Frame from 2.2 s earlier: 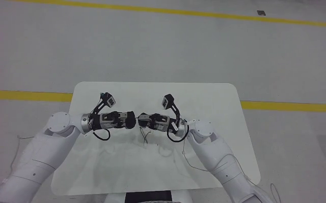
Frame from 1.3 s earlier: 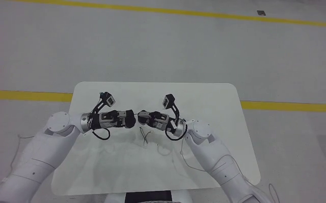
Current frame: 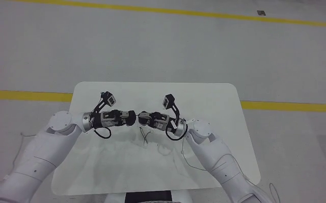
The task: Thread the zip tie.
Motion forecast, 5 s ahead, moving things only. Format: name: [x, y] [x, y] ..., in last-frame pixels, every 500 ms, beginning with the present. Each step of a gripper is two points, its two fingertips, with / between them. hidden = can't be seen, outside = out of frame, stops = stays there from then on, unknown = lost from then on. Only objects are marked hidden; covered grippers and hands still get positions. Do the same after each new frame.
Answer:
black zip tie: [130, 117] [129, 117] [129, 118] [126, 117] [121, 114] [105, 106] [94, 100] stops
left gripper: [134, 115]/[136, 118] [135, 116]/[136, 118] [135, 116]/[136, 118] [133, 116]/[133, 117] [127, 113]/[127, 114] [112, 105]/[112, 106] [101, 99]/[101, 100] stops
right gripper: [138, 115]/[138, 117] [138, 116]/[138, 118] [137, 116]/[137, 118] [139, 114]/[139, 119] [144, 108]/[143, 120] [147, 105]/[145, 121] [143, 107]/[146, 121] [136, 119]/[147, 126] [131, 131]/[146, 131] [128, 138]/[145, 134] [127, 139]/[144, 135]

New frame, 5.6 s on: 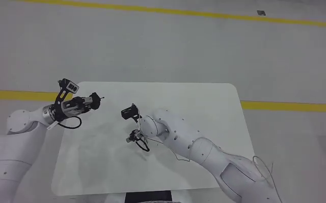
black zip tie: hidden hidden hidden hidden hidden hidden hidden hidden [133, 127] [132, 120] [130, 105]
right gripper: [126, 141]/[144, 136] [127, 141]/[144, 136] [128, 142]/[144, 136] [129, 143]/[144, 137] [128, 141]/[143, 136] [128, 140]/[143, 135] [128, 139]/[143, 135] [129, 137]/[141, 134] [132, 127]/[133, 127] [131, 118]/[132, 118] [130, 103]/[132, 103]

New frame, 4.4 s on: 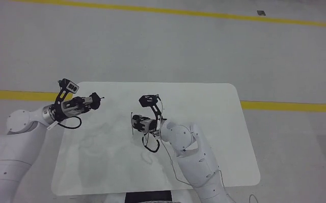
black zip tie: [94, 100] [94, 100] [94, 100] [94, 100] [94, 100] [94, 100] [99, 103] [112, 107] [117, 107] [119, 106] [121, 105]
black zip tie: [132, 123] [131, 108] [129, 93] [129, 93] [128, 95] [126, 96] [126, 96] [127, 97] [129, 96] stops
left gripper: [100, 98]/[100, 99] [100, 98]/[100, 99] [100, 98]/[100, 99] [100, 98]/[100, 99] [100, 98]/[100, 99] [100, 98]/[100, 99] [106, 101]/[106, 102] [119, 106]/[119, 107] [123, 106]/[123, 107] [126, 104]/[126, 105] [127, 103]/[127, 104]
right gripper: [131, 121]/[132, 121] [131, 106]/[132, 106] [130, 91]/[131, 91] [129, 91]/[131, 91] [128, 94]/[130, 93] [127, 95]/[128, 94] [126, 95]/[128, 94] [127, 96]/[129, 95] [130, 95]/[132, 94] stops

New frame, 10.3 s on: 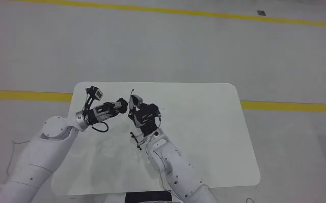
black zip tie: [121, 105] [121, 105] [121, 105] [121, 105] [121, 105] [121, 105] [121, 106] [121, 105] [121, 105] [115, 100] [110, 97]
black zip tie: [130, 97] [129, 97] [129, 97] [130, 98] [130, 99] [129, 101] [129, 102] [130, 102] [131, 100] [124, 94] [118, 88]
left gripper: [127, 103]/[127, 104] [127, 103]/[127, 104] [127, 103]/[127, 104] [127, 103]/[127, 104] [127, 103]/[127, 104] [127, 103]/[127, 104] [127, 103]/[127, 104] [127, 103]/[127, 104] [128, 103]/[128, 104] [121, 99]/[121, 100] [116, 95]/[116, 96]
right gripper: [130, 95]/[132, 95] [130, 96]/[132, 95] [130, 96]/[132, 95] [131, 96]/[132, 96] [131, 97]/[132, 97] [130, 99]/[131, 99] [129, 101]/[131, 100] [127, 102]/[136, 98] [123, 107]/[148, 96] [123, 112]/[150, 96] [122, 112]/[148, 96]

